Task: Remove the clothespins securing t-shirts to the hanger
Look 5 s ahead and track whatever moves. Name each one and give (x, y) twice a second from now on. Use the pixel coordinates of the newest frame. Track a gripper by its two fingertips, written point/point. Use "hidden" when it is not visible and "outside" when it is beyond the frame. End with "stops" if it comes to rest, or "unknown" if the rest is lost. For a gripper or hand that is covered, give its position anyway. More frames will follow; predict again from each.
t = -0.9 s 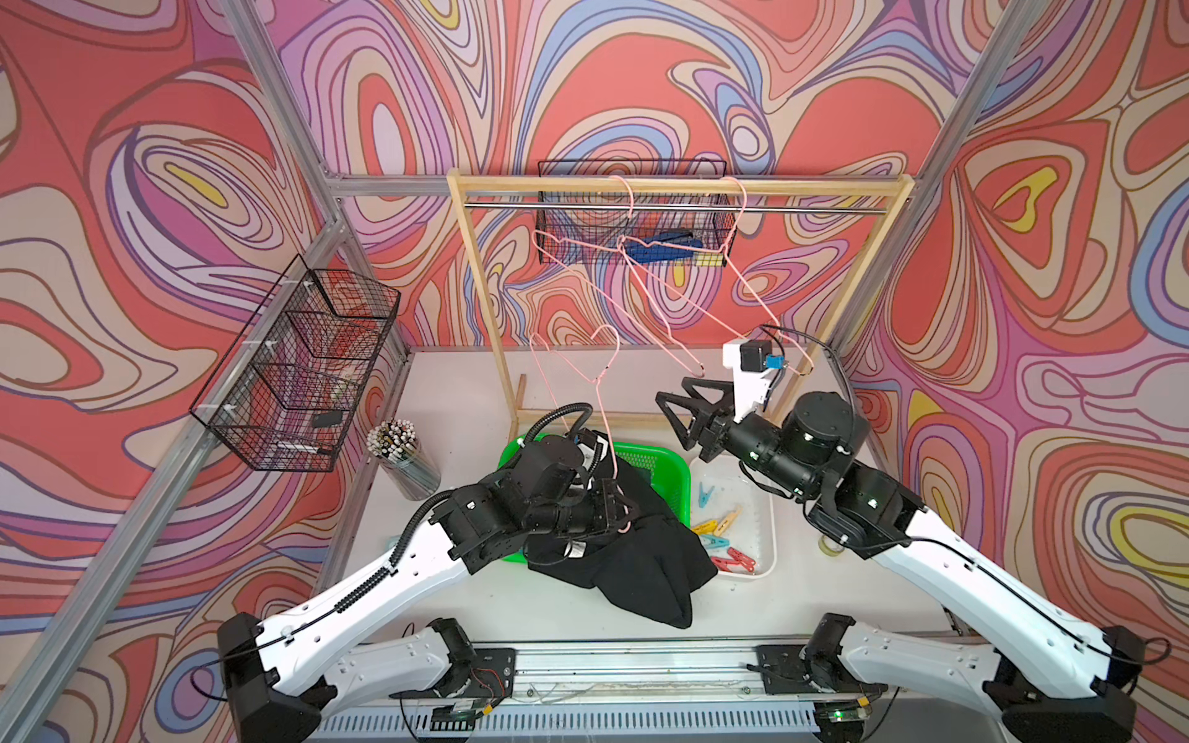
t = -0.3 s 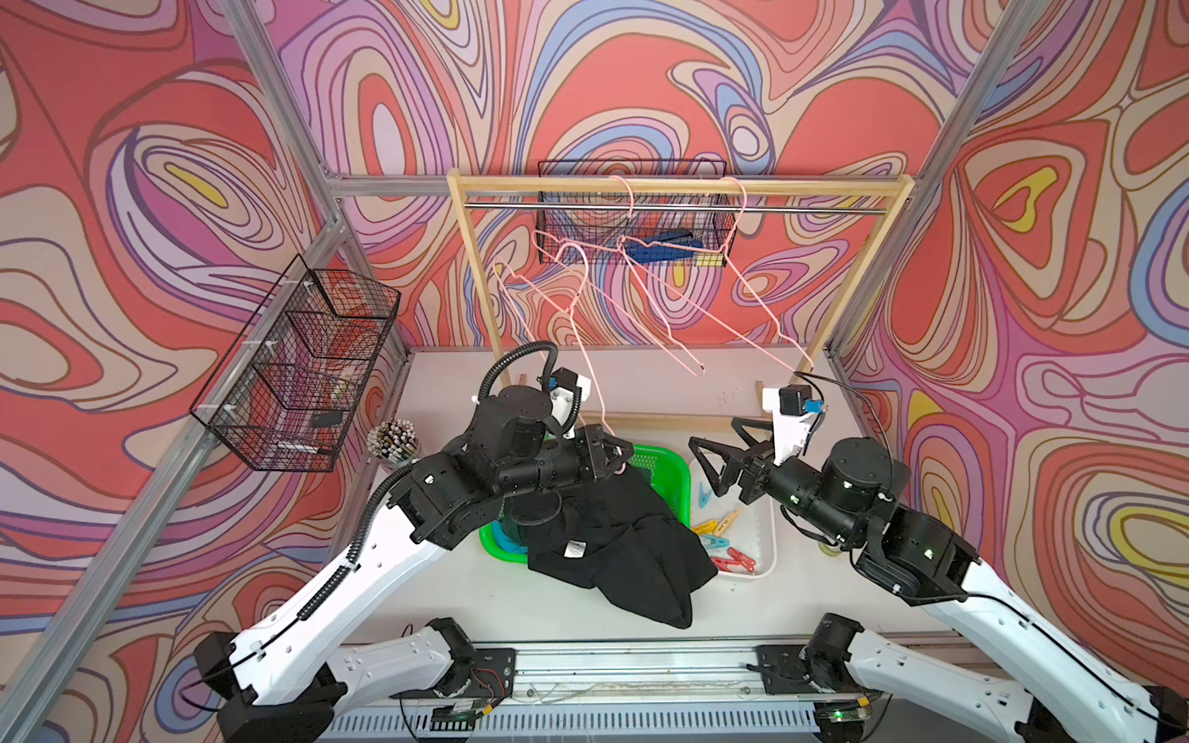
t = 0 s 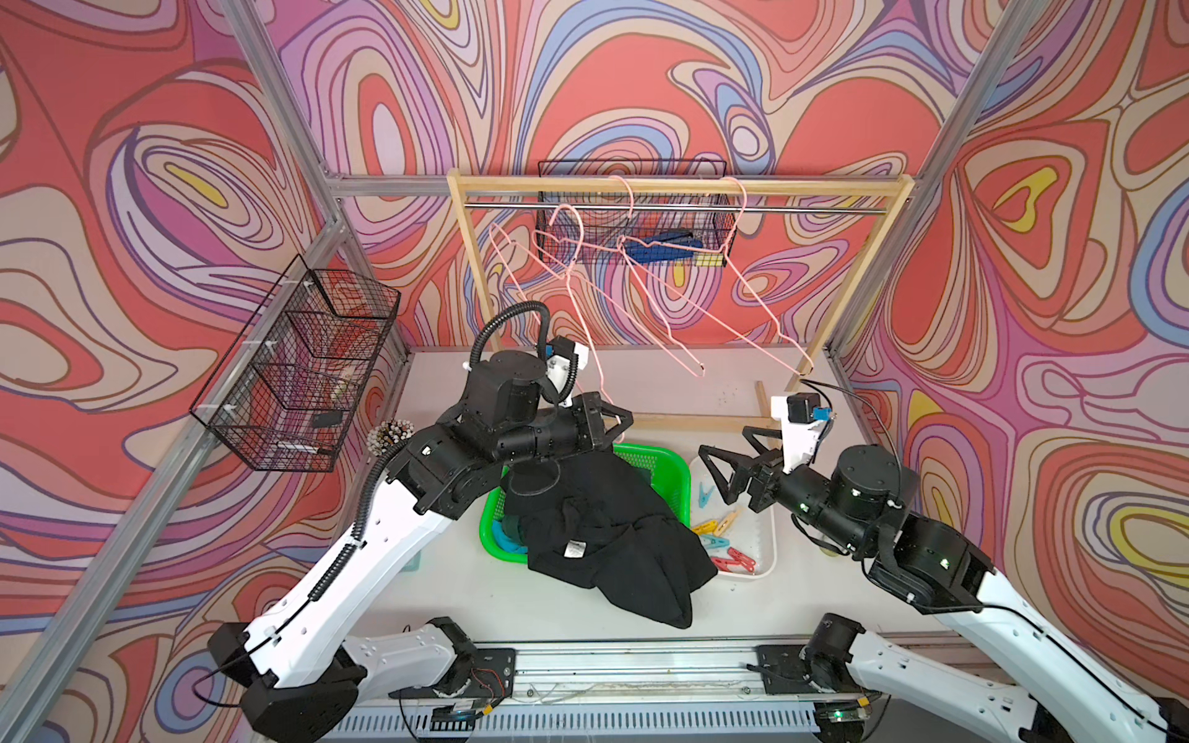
pink wire hanger: (552, 293) (554, 277) (558, 261) (553, 268) (548, 283) (537, 284) (546, 288) (531, 286) stops
robot's left gripper: (631, 419)/(632, 418) (621, 380)/(622, 379) (618, 347)/(619, 346) (608, 347)/(609, 346) (599, 364)/(609, 351) (576, 370)/(604, 344) (541, 350)/(581, 333) (502, 388)/(552, 377) (493, 428)/(544, 418) (491, 444)/(541, 433) (473, 465)/(525, 454)
robot's right gripper: (701, 448)/(742, 431) (700, 452)/(743, 435) (697, 455)/(740, 438) (697, 457)/(739, 440) (697, 461)/(739, 444) (693, 468)/(734, 451) (663, 499)/(703, 484) (658, 536)/(693, 522) (666, 542)/(682, 535) (666, 532)/(668, 531) (630, 467)/(631, 466)

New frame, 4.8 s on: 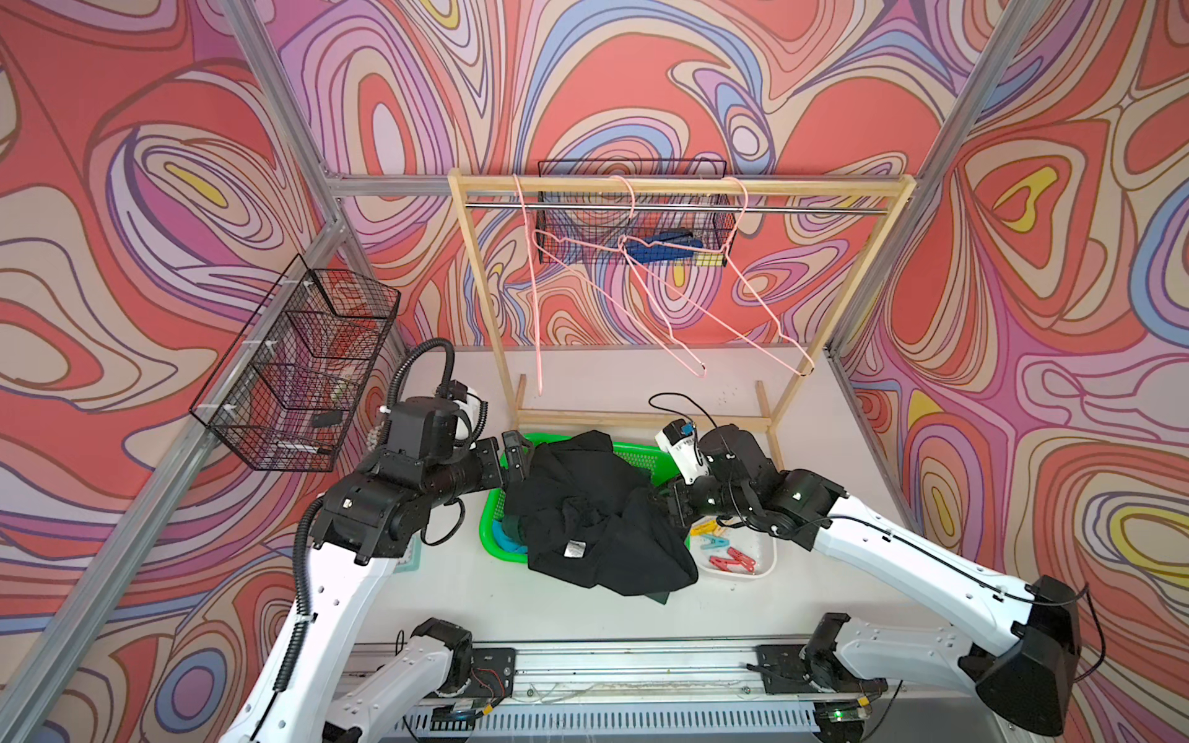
robot's left gripper: (480, 458)/(531, 446) (474, 481)/(526, 469) (472, 495)/(522, 482) (460, 493)/(510, 478) (446, 481)/(492, 461) (434, 467)/(480, 452) (443, 466)/(488, 458) (448, 455)/(493, 450) stops
robot's right gripper: (649, 496)/(650, 495) (610, 471)/(611, 470) (602, 485)/(610, 481) (622, 469)/(649, 452) (658, 492)/(698, 469) (691, 485)/(737, 470) (700, 471)/(747, 461) (742, 449)/(791, 452) (770, 438)/(817, 449) (754, 438)/(799, 443) (748, 427)/(792, 430)

